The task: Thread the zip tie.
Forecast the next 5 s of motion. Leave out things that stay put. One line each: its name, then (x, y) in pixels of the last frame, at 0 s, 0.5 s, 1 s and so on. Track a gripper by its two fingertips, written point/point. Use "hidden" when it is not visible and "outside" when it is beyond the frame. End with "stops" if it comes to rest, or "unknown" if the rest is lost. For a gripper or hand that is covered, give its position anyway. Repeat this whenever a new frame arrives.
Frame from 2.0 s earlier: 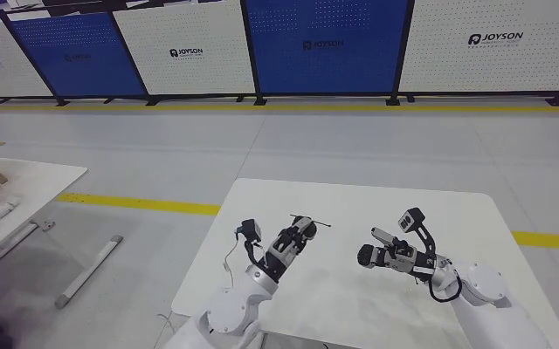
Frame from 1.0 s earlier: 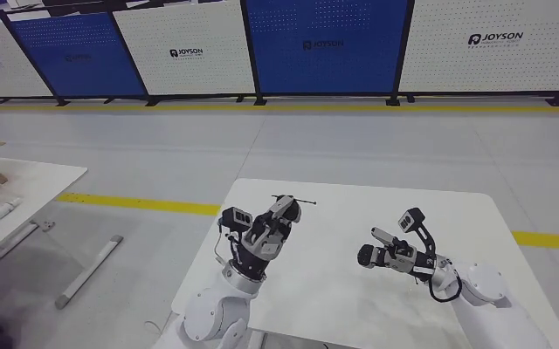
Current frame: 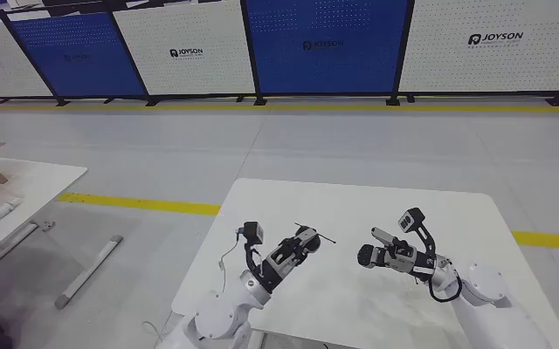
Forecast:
black zip tie: (315, 232) (315, 236) (315, 250) (316, 250) (314, 241) (311, 230) (311, 224) (322, 238) (327, 253) (325, 249) (325, 249)
robot's left gripper: (315, 228)/(315, 227) (315, 231)/(315, 231) (316, 247)/(316, 247) (317, 247)/(318, 247) (312, 227)/(312, 227) (311, 227)/(310, 227) (306, 217)/(306, 217) (325, 236)/(325, 236) (329, 251)/(330, 251) (326, 245)/(326, 245) (327, 244)/(327, 244)

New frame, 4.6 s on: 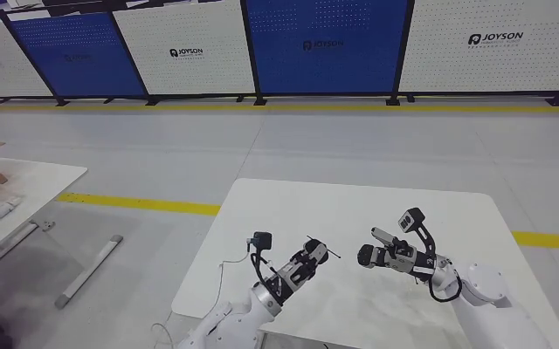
robot's left gripper: (325, 243)/(326, 243) (327, 244)/(327, 244) (331, 253)/(331, 253) (321, 239)/(321, 239) (324, 246)/(325, 246) stops
robot's right gripper: (375, 229)/(358, 254) (375, 229)/(358, 254) (375, 229)/(358, 254) (375, 229)/(358, 254) (374, 230)/(358, 254) (385, 238)/(389, 258) (386, 238)/(389, 258) (402, 235)/(418, 248) (392, 243)/(430, 255) (402, 243)/(439, 255) (409, 251)/(452, 261)

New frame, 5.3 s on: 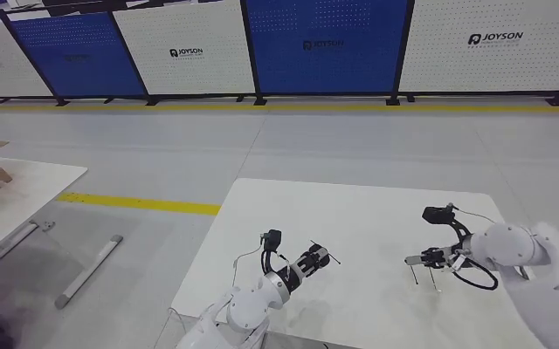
robot's right gripper: (406, 261)/(449, 262) (407, 260)/(452, 260) (415, 266)/(445, 268) (417, 266)/(443, 268) (417, 268)/(439, 270) (418, 268)/(437, 271) (418, 269)/(436, 271) (418, 269)/(435, 271) (425, 270)/(426, 270) stops

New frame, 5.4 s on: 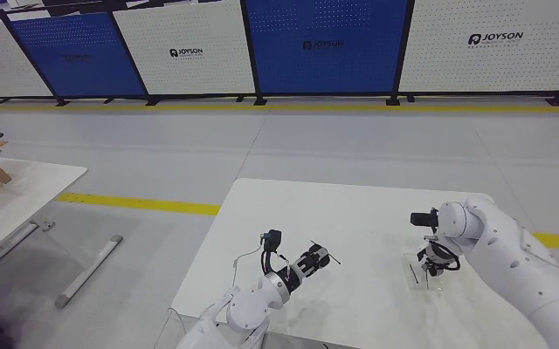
black zip tie: (426, 273) (425, 273) (426, 273) (425, 273) (426, 267) (427, 263) (423, 241) (425, 248) (422, 232) (421, 225) (423, 223)
robot's right gripper: (421, 269)/(429, 270) (420, 269)/(429, 270) (421, 270)/(426, 270) (423, 270)/(424, 270) (425, 267)/(426, 267) (425, 260)/(426, 260) (422, 239)/(424, 239) (424, 246)/(426, 246) (424, 240)/(425, 241) (419, 222)/(420, 222) (421, 218)/(422, 218)

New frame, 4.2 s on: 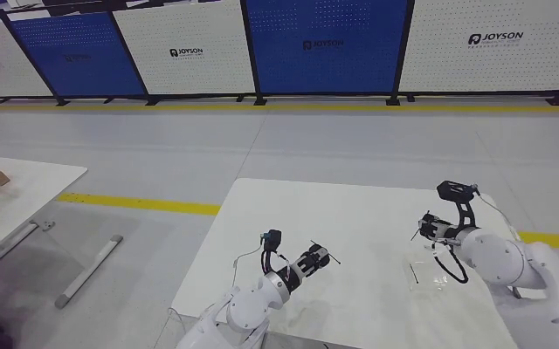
black zip tie: (326, 252) (326, 252) (326, 252) (326, 252) (326, 252) (326, 252) (326, 252) (333, 256) (345, 260) (346, 260) (342, 251)
black zip tie: (420, 226) (422, 224) (423, 222) (424, 221) (420, 222) (420, 222) (428, 220) (427, 224) (428, 225) (422, 236) (413, 244)
robot's left gripper: (326, 248)/(327, 248) (326, 248)/(327, 248) (326, 248)/(327, 248) (326, 248)/(327, 248) (326, 248)/(327, 248) (326, 248)/(327, 248) (326, 248)/(327, 248) (329, 248)/(329, 247) (348, 256)/(348, 256) (348, 256)/(348, 256) (339, 239)/(339, 238)
robot's right gripper: (419, 223)/(420, 223) (419, 222)/(420, 222) (422, 217)/(424, 217) (422, 217)/(423, 218) (418, 218)/(419, 219) (418, 218)/(419, 219) (431, 213)/(432, 214) (427, 220)/(427, 221) (427, 220)/(427, 221) (420, 238)/(421, 239) (417, 240)/(417, 240)

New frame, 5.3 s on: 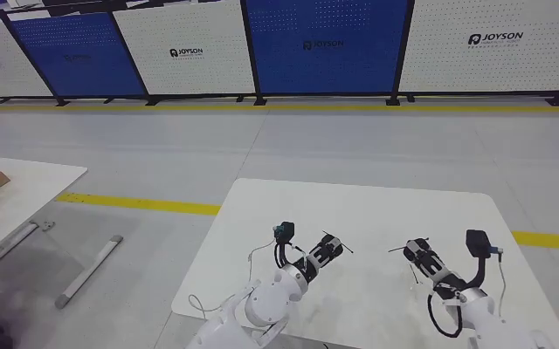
black zip tie: (409, 245) (396, 252) (390, 253) (386, 253) (379, 251) (377, 248) stops
robot's right gripper: (407, 241)/(408, 242) (396, 248)/(397, 249) (386, 250)/(386, 251) (386, 248)/(386, 249) (377, 247)/(377, 247) stops

